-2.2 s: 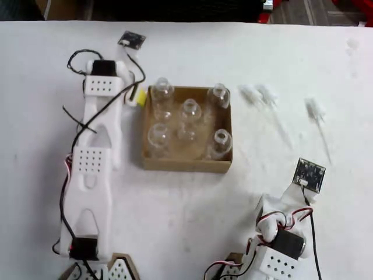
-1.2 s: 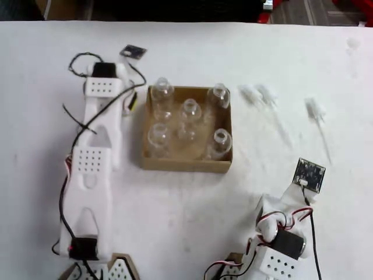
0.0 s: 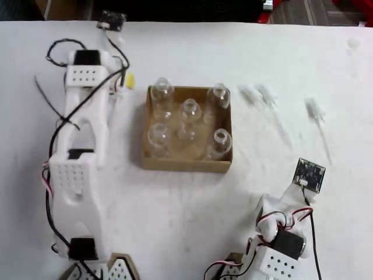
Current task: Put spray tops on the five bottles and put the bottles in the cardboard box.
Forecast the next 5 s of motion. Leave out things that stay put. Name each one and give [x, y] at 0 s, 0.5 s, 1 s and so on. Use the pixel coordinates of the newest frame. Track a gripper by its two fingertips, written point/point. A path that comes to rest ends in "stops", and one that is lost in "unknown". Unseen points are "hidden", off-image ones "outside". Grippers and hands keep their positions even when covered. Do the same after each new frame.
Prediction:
white spray top: hidden hidden hidden hidden hidden hidden hidden [115, 57] [124, 39] [141, 16] [163, 20]
left gripper: [105, 83]/[131, 86] [106, 88]/[131, 91] [107, 92]/[130, 95] [109, 93]/[129, 94] [111, 92]/[128, 92] [115, 69]/[131, 67] [119, 46]/[133, 43] [113, 51]/[129, 52] [116, 42]/[135, 44] [133, 18]/[153, 17] [154, 18]/[173, 21]

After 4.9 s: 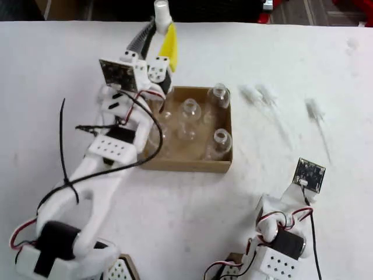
white spray top: [163, 20] [163, 16] [160, 17] [159, 28] [157, 40] [157, 49] [158, 55] [159, 62] [161, 82] stops
left gripper: [154, 19]/[173, 22] [154, 14]/[173, 17] [151, 14]/[170, 17] [151, 29]/[168, 31] [149, 41]/[165, 43] [149, 49]/[165, 51] [150, 54]/[166, 56] [151, 60]/[167, 61] [152, 66]/[177, 69] [112, 49]/[141, 46] [91, 57]/[119, 56]

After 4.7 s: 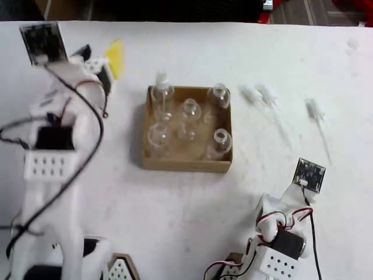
white spray top: hidden [105, 98] hidden hidden hidden hidden hidden hidden [100, 87] [125, 79] [149, 72]
left gripper: [89, 44]/[119, 39] [93, 65]/[118, 66] [94, 76]/[116, 78] [95, 88]/[114, 90] [98, 90]/[111, 93] [111, 63]/[124, 66] [106, 61]/[122, 64] [95, 67]/[114, 71] [93, 71]/[113, 75] [119, 63]/[137, 68] [145, 55]/[162, 60]

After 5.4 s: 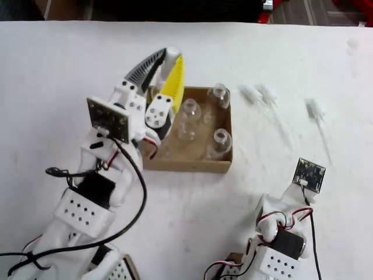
white spray top: [169, 65] [160, 67] [157, 68] [160, 69] [159, 80] [158, 92] [156, 102] [156, 110] [158, 117] [164, 122] [165, 124]
left gripper: [166, 48]/[181, 54] [156, 51]/[171, 56] [153, 52]/[168, 57] [156, 52]/[170, 57] [156, 65]/[170, 69] [154, 77]/[168, 81] [152, 89]/[165, 93] [151, 99]/[164, 102] [151, 103]/[167, 107] [149, 99]/[168, 104] [137, 106]/[155, 108]

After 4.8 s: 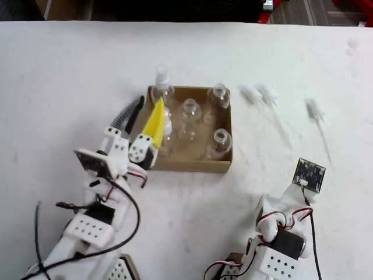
left gripper: [143, 96]/[161, 97] [127, 122]/[145, 123] [110, 148]/[128, 149] [96, 170]/[114, 171] [97, 172]/[115, 174] stops
right gripper: [273, 199]/[294, 206] [273, 199]/[294, 206] [273, 199]/[294, 206] [273, 193]/[295, 200] [279, 165]/[297, 170] [283, 149]/[293, 150] [246, 144]/[257, 142] [197, 138]/[208, 133] [187, 132]/[198, 127] [186, 133]/[196, 129] [195, 131]/[205, 127]

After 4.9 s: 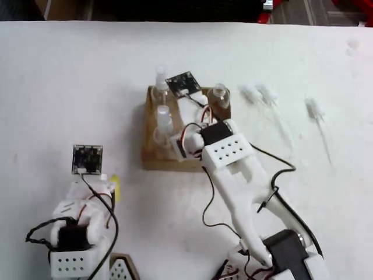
right gripper: [186, 136]/[197, 132] [228, 110]/[240, 107] [259, 91]/[269, 87] [254, 93]/[264, 89] [253, 100]/[265, 95] [259, 114]/[271, 107] [266, 112]/[278, 106] [273, 110]/[284, 104] [276, 117]/[287, 111] [273, 122]/[286, 115] [277, 110]/[290, 103]

